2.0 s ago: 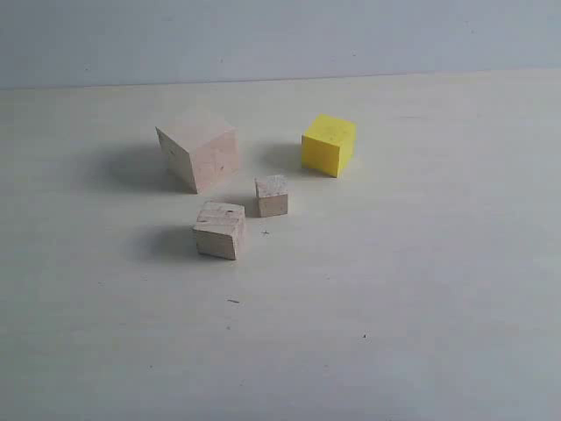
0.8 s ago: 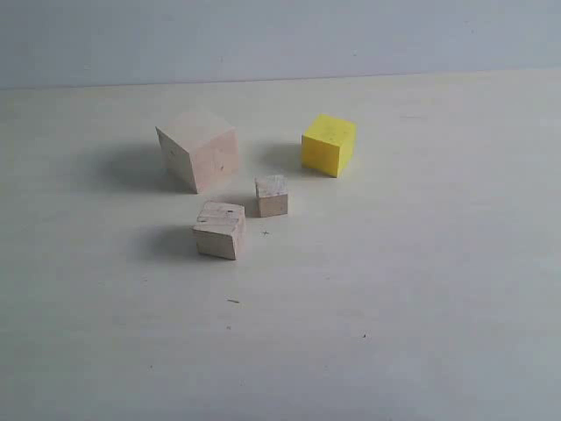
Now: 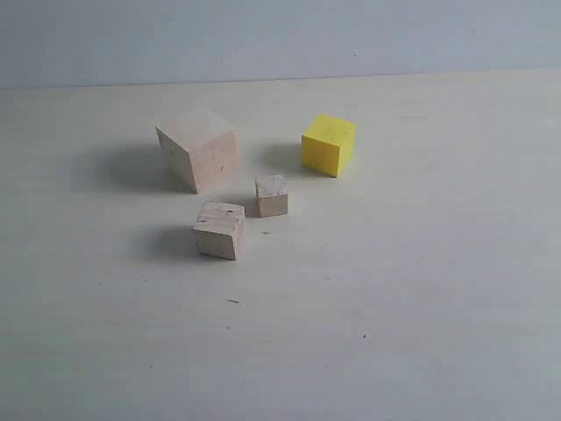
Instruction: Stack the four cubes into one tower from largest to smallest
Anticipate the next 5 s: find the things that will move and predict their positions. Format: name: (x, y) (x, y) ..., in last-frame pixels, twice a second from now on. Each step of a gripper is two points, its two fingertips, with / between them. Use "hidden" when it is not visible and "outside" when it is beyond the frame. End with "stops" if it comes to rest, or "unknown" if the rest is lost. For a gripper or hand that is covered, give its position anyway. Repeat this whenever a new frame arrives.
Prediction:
large wooden cube: (198, 151) (198, 151) (198, 151) (198, 151) (198, 151) (198, 151) (198, 151) (206, 155) (226, 172) (238, 197) (243, 207)
medium wooden cube: (220, 230) (220, 230) (220, 230) (220, 230) (220, 230) (220, 230) (220, 230) (220, 230) (219, 235) (215, 250) (214, 256)
small wooden cube: (272, 196) (272, 196) (272, 196) (272, 196) (272, 196) (272, 196) (272, 196) (272, 196) (276, 202) (287, 217) (291, 223)
robot's left gripper: outside outside outside (27, 115)/(28, 115) (56, 56)/(56, 56) (128, 79)/(128, 79) (174, 95)/(175, 95) (188, 117)/(188, 117) (230, 134)/(230, 134) (255, 161)/(255, 161) (249, 167)/(249, 167)
robot's right gripper: outside outside outside (487, 133)/(488, 133) (492, 115)/(492, 115) (479, 146)/(480, 146) (473, 167)/(473, 168) (473, 167)/(473, 167) (474, 169)/(474, 169) (476, 176)/(476, 176) (476, 179)/(476, 180)

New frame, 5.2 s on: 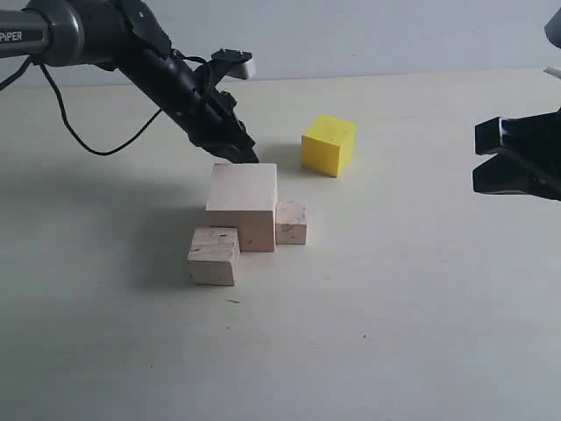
large wooden cube: (243, 207) (243, 207) (243, 207) (243, 207) (243, 207) (242, 207) (242, 202) (241, 194) (244, 188) (241, 187) (238, 187)
robot's left gripper: (248, 167)/(248, 167) (218, 149)/(218, 150) (190, 146)/(190, 146) (192, 171)/(193, 171) (206, 191)/(207, 191) (209, 190)/(209, 190) (205, 190)/(205, 190) (207, 183)/(207, 183) (209, 178)/(209, 178) (204, 170)/(205, 170) (198, 172)/(198, 172)
robot's right gripper: (476, 183)/(476, 183) (475, 182)/(475, 182) (394, 143)/(394, 143) (293, 170)/(293, 170) (299, 184)/(299, 184) (280, 195)/(280, 196) (270, 180)/(270, 180) (274, 177)/(274, 177) (274, 168)/(274, 168) (271, 168)/(271, 168) (277, 168)/(277, 168)

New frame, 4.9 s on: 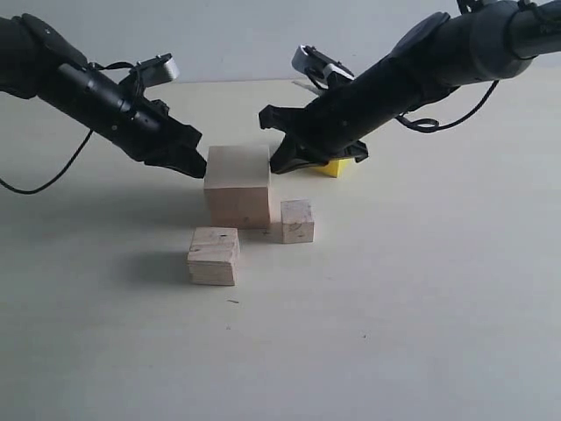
medium wooden cube: (214, 256) (214, 256) (214, 256) (214, 256) (214, 256) (214, 256) (214, 256) (214, 256) (209, 256) (184, 254) (174, 253)
small wooden cube: (297, 221) (297, 221) (297, 221) (296, 229) (293, 257) (293, 264) stops
robot's left gripper: (202, 172)/(202, 172) (168, 136)/(168, 136) (159, 188)/(159, 188) (159, 203)/(159, 203) (165, 195)/(166, 195) (168, 197)/(168, 197) (172, 213)/(173, 213) (173, 217)/(173, 217) (171, 216)/(171, 216) (162, 205)/(162, 205) (159, 201)/(159, 201)
robot's right gripper: (273, 169)/(273, 169) (302, 131)/(302, 131) (310, 170)/(310, 170) (300, 206)/(300, 206) (304, 240)/(304, 240) (322, 253)/(322, 253) (254, 230)/(254, 230) (256, 246)/(256, 246) (249, 251)/(250, 251) (198, 259)/(198, 259) (187, 253)/(187, 253)

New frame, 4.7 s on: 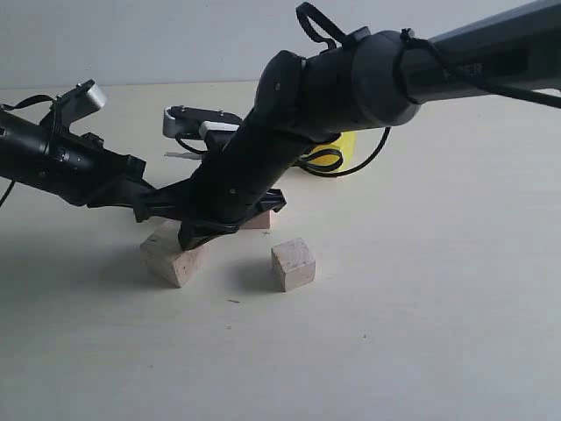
medium wooden cube: (174, 253) (174, 253) (174, 253) (174, 253) (172, 258) (154, 272) (137, 279) (131, 277) stops
small wooden cube: (293, 264) (293, 264) (293, 264) (293, 264) (296, 262) (304, 261) (327, 266) (339, 268) stops
robot's left gripper: (159, 201)/(159, 201) (165, 200)/(166, 200) (183, 217)/(184, 217) (200, 226)/(200, 226) (200, 226)/(200, 226) (183, 246)/(184, 246) (160, 247)/(161, 247) (152, 226)/(153, 226) (137, 169)/(138, 169) (71, 155)/(71, 155) (32, 150)/(33, 151)
robot's right gripper: (183, 246)/(183, 246) (225, 247)/(225, 247) (247, 263)/(247, 263) (248, 263)/(249, 263) (254, 262)/(254, 262) (272, 251)/(272, 251) (305, 251)/(305, 250) (310, 219)/(310, 219) (415, 71)/(416, 71) (368, 78)/(368, 78) (323, 112)/(347, 80)

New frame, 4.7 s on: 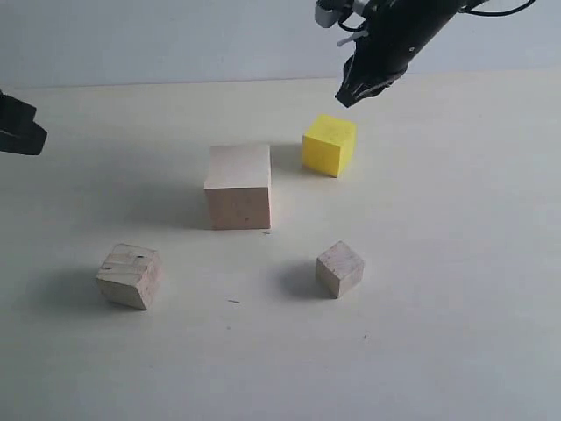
yellow cube: (329, 145) (329, 144) (329, 144) (321, 137) (283, 104) (257, 107) (240, 124) (235, 138) (233, 145) stops
robot's left gripper: (44, 144)/(44, 144) (31, 152)/(32, 152) (30, 157)/(30, 157) (28, 158)/(28, 158) (25, 151)/(26, 151) (25, 156)/(25, 156) stops
robot's right gripper: (344, 99)/(353, 90) (320, 126)/(341, 94) (317, 148)/(336, 116) (319, 139)/(337, 112) (284, 82)/(283, 42) (237, 130)/(232, 86) (230, 143)/(233, 101) (227, 157)/(231, 114) (225, 163)/(230, 122) stops

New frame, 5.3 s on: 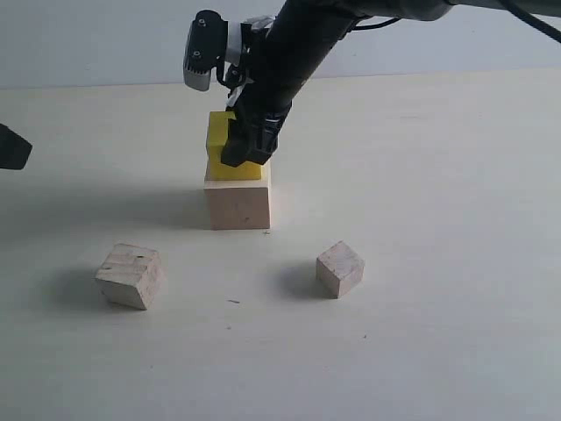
robot's left gripper: (27, 157)/(28, 158) (27, 157)/(28, 158) (27, 157)/(28, 158) (40, 151)/(40, 151) (106, 212)/(114, 213) (101, 241)/(156, 247) (102, 240)/(155, 252) (102, 236)/(163, 249) (100, 251)/(161, 264) (104, 263)/(159, 275) (111, 269)/(153, 278)
robot's right gripper: (225, 163)/(230, 121) (223, 168)/(230, 111) (211, 112)/(230, 52) outside (441, 49)/(441, 49) (493, 59)/(493, 59) (498, 60)/(498, 60) stops

